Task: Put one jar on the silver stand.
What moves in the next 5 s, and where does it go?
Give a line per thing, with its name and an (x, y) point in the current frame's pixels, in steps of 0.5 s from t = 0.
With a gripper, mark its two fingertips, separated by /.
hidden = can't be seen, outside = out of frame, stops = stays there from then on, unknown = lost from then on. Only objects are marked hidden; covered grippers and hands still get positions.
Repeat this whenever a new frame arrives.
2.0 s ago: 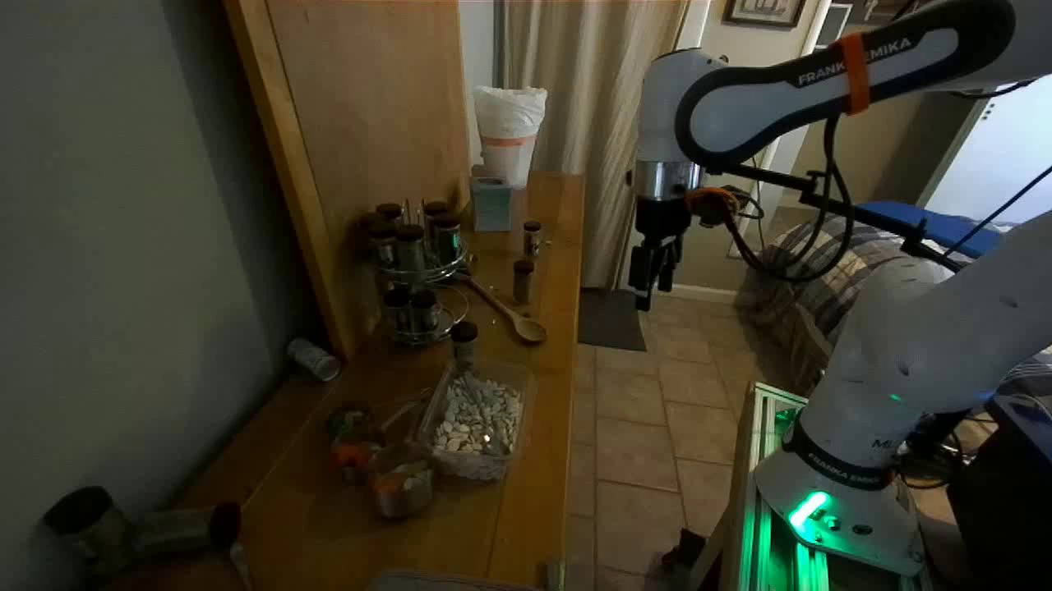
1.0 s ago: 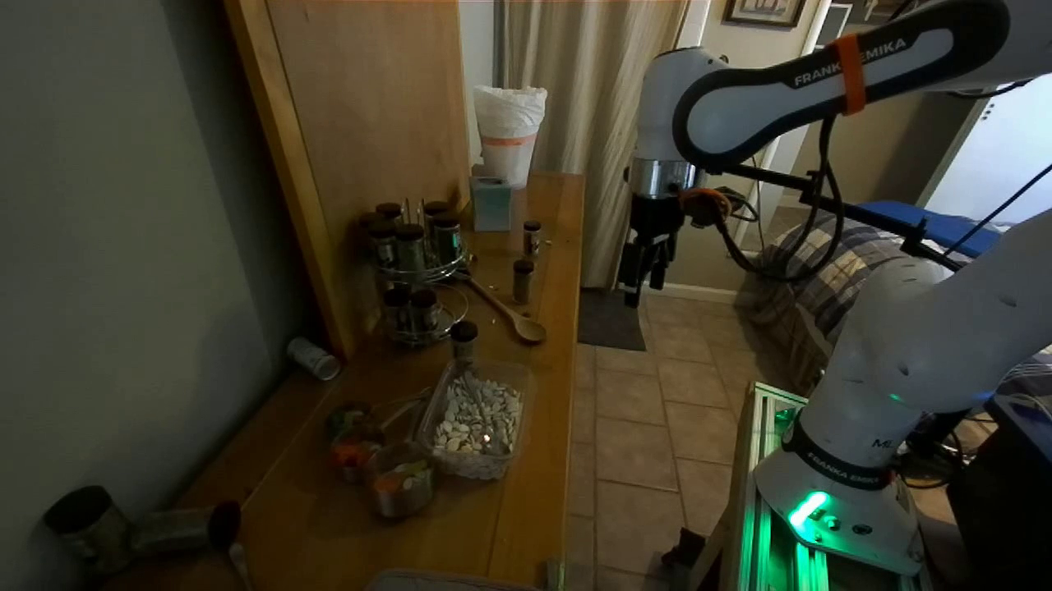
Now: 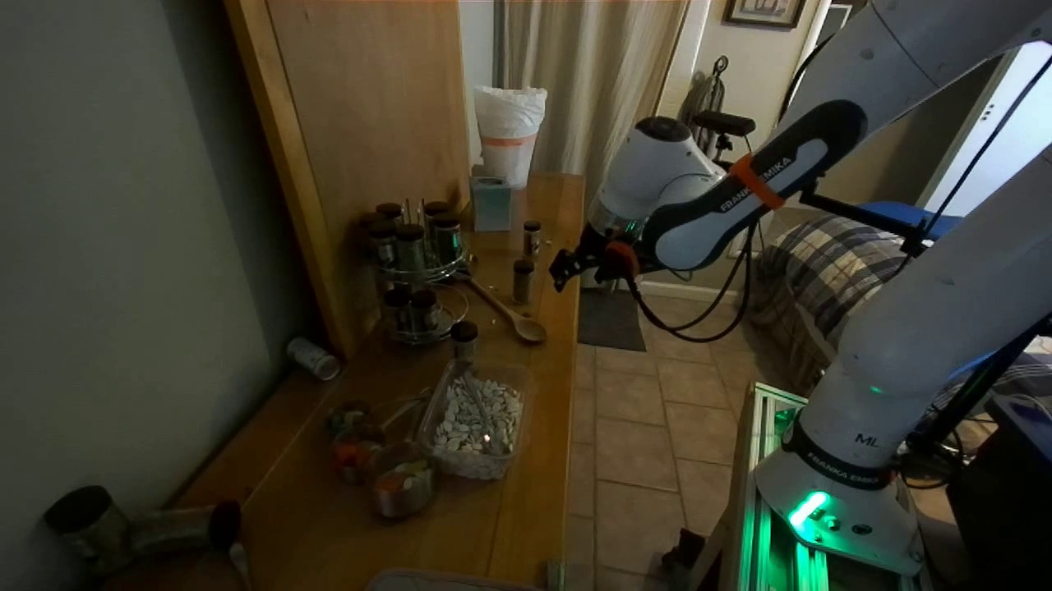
spice jar with dark lid: (523, 281) (523, 281) (523, 281) (523, 281) (522, 281) (520, 281) (521, 273) (517, 256) (499, 230) (492, 227) (490, 234)
gripper: (594, 280)/(558, 287) (583, 280)/(546, 284) (567, 267)/(532, 272) (556, 263)/(522, 269) (549, 272)/(515, 280) (529, 283)/(508, 289) (527, 285)/(510, 289) (522, 259)/(506, 262) (496, 228)/(481, 232) (495, 231)/(479, 235) (487, 241)/(475, 247)

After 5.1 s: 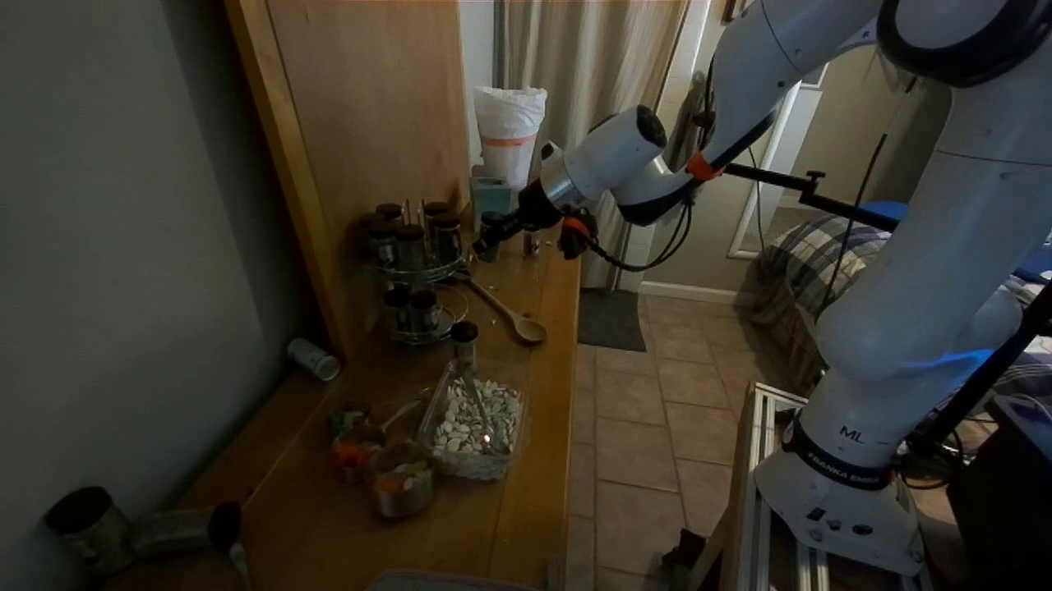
spice jar with dark lid: (490, 236) (488, 260) (488, 270) stops
gripper: (486, 242)/(475, 250) (481, 270)/(477, 282) stops

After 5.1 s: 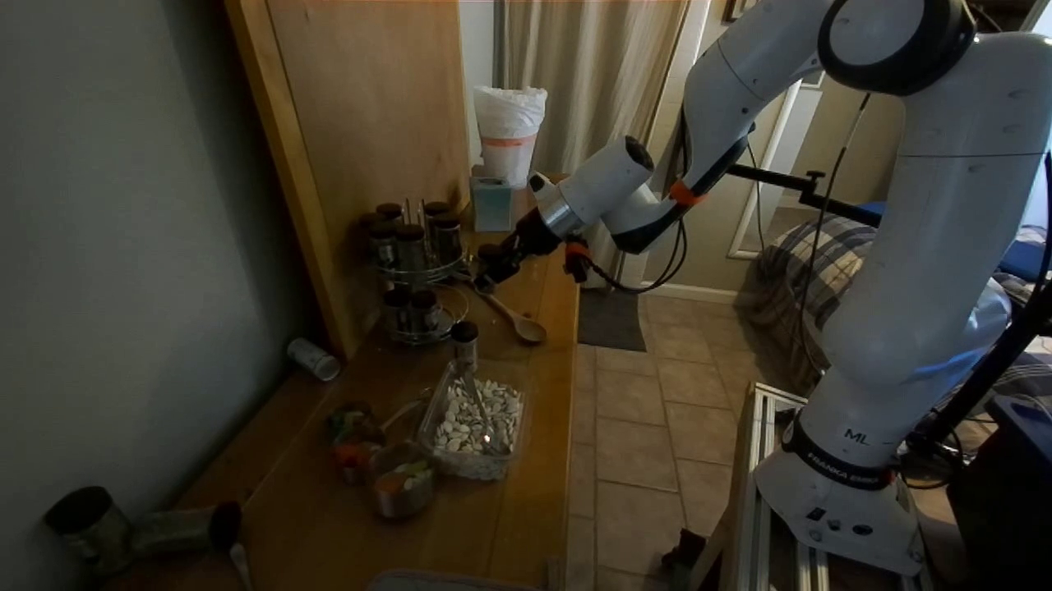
spice jar with dark lid: (488, 269) (488, 269) (488, 269) (488, 269) (488, 270) (484, 274) (478, 277) (474, 279) stops
gripper: (481, 273)/(477, 285) (481, 273)/(477, 285) (481, 273)/(477, 285) (481, 273)/(477, 285) (481, 273)/(477, 285) (478, 280)/(474, 292) (472, 284)/(468, 295) (468, 285)/(463, 296) stops

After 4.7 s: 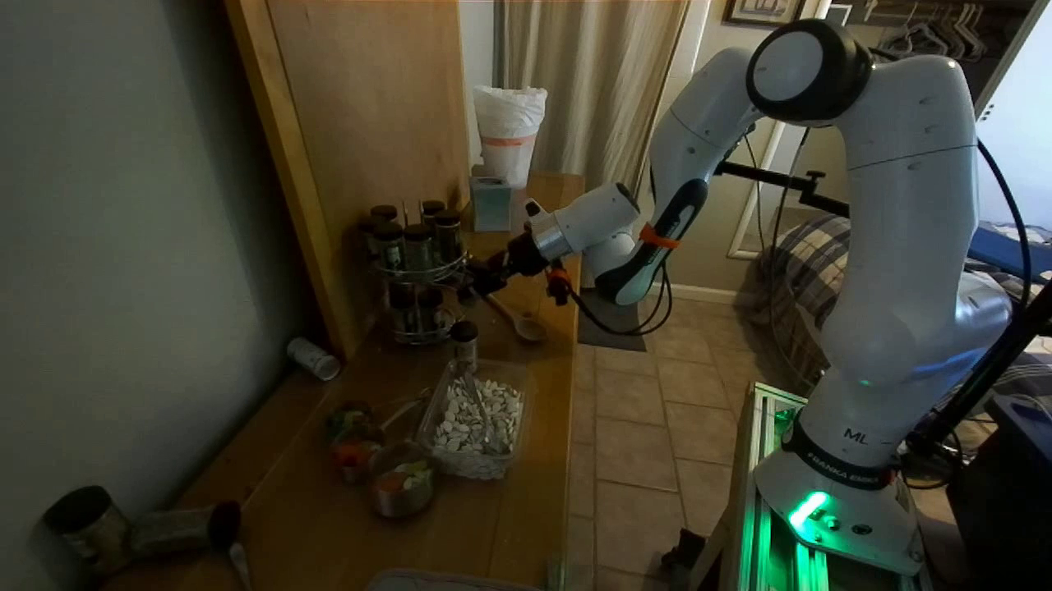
spice jar with dark lid: (470, 282) (472, 284) (473, 282) (466, 290) (458, 289) (454, 292) (452, 293) (450, 294) stops

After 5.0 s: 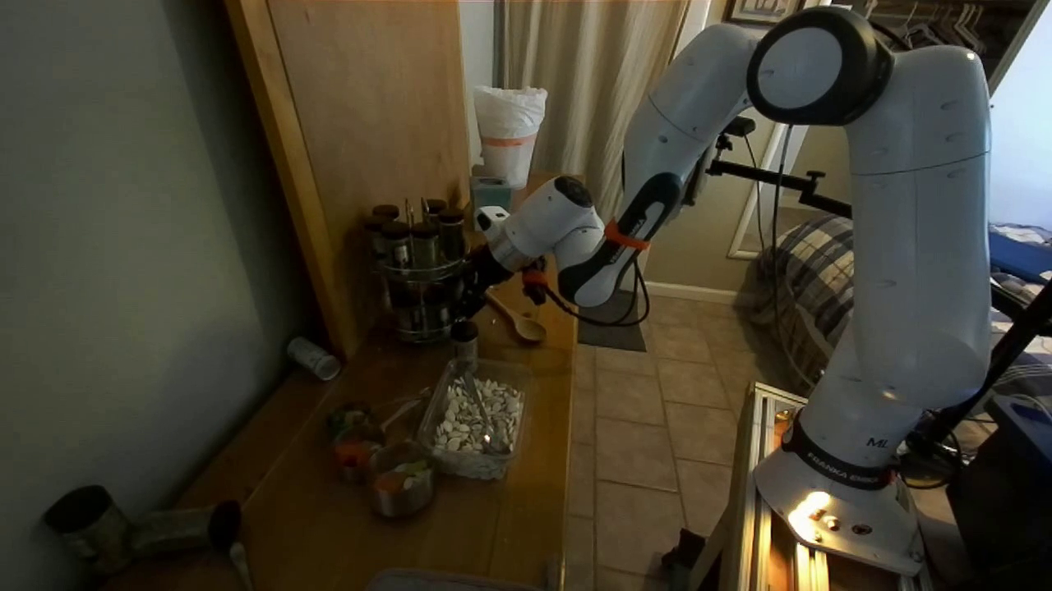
gripper: (454, 284)/(450, 315) (461, 276)/(456, 307) (461, 275)/(456, 307) (462, 276)/(458, 307) (465, 271)/(461, 303) (478, 275)/(474, 306) (492, 274)/(486, 301) (498, 247)/(491, 266) (526, 221)/(529, 235) (561, 197)/(572, 209) (560, 199)/(571, 211)

